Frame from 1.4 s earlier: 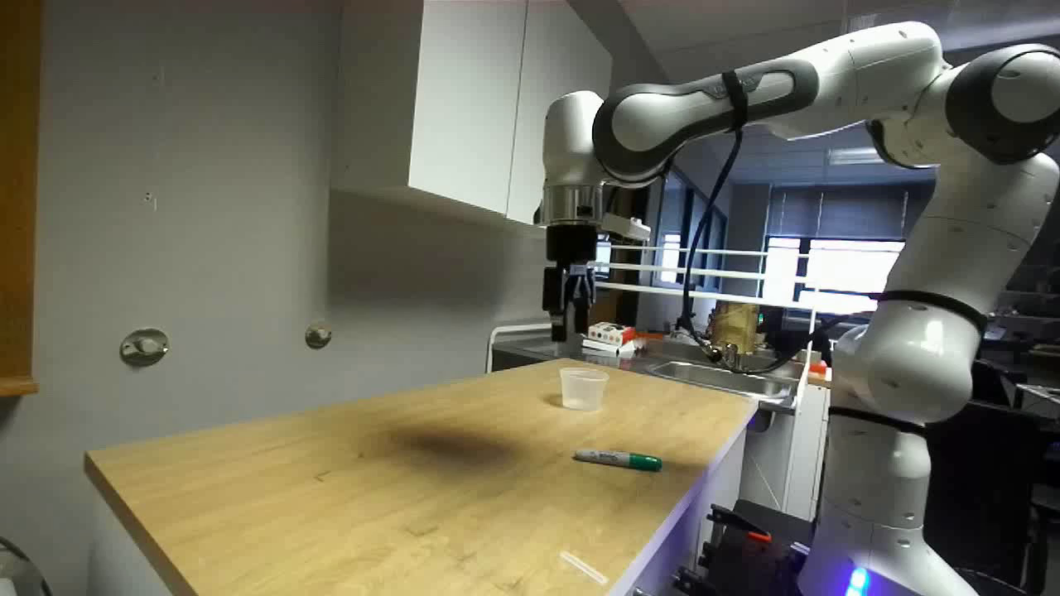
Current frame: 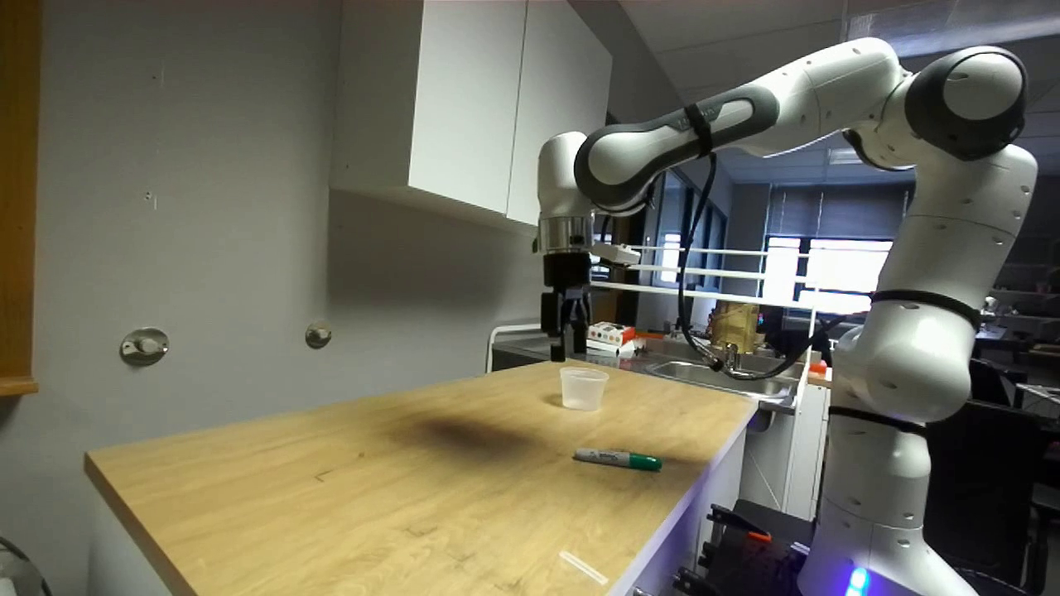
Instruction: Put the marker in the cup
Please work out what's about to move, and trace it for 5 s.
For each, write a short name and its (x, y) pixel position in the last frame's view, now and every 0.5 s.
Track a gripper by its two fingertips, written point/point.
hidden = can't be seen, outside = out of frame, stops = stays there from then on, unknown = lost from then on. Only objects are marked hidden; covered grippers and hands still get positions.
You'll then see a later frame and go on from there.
green-capped marker: (618, 459) (618, 459) (618, 459) (618, 459) (618, 459) (618, 459) (611, 450) (595, 430) (577, 400) (571, 347) (586, 317)
gripper: (579, 350)/(559, 358) (581, 376)/(570, 382) (603, 405)/(595, 412) (613, 422)/(605, 429) (618, 438)/(609, 446) (620, 450)/(612, 459) (616, 457)/(613, 460) (609, 450)/(606, 451) (573, 394)/(567, 395) (569, 343)/(562, 343) (588, 313)/(581, 312)

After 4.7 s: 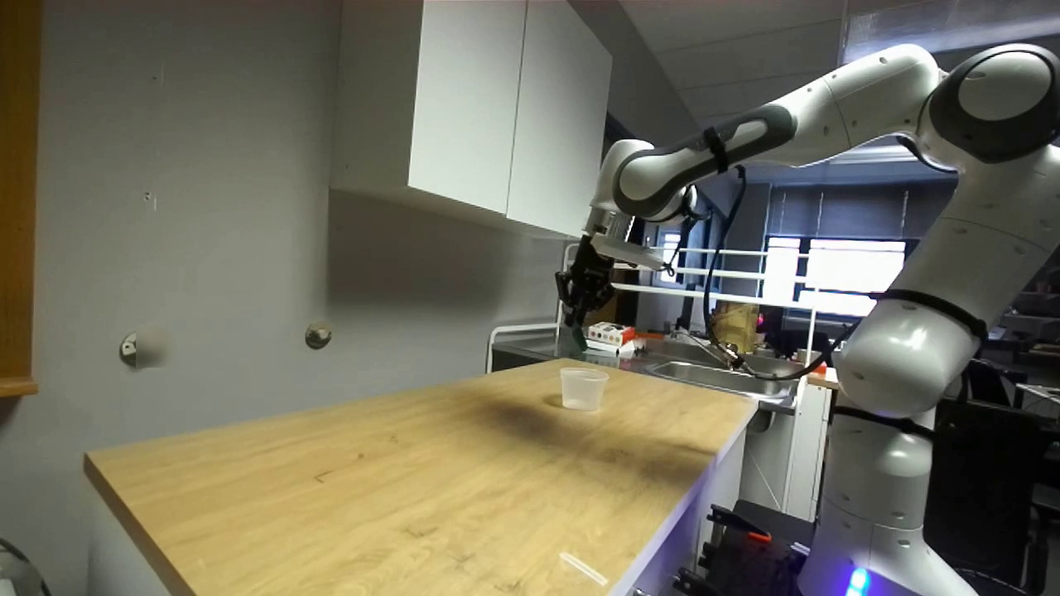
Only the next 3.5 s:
green-capped marker: (575, 324) (596, 311) (606, 329) (601, 351) (598, 349) (598, 335) (598, 339) (593, 363)
gripper: (577, 326)/(569, 325) (599, 311)/(591, 310) (610, 332)/(603, 330) (605, 354)/(598, 353) (604, 353)/(596, 352) (605, 336)/(598, 335) (604, 337)/(597, 336) (603, 352)/(587, 350)

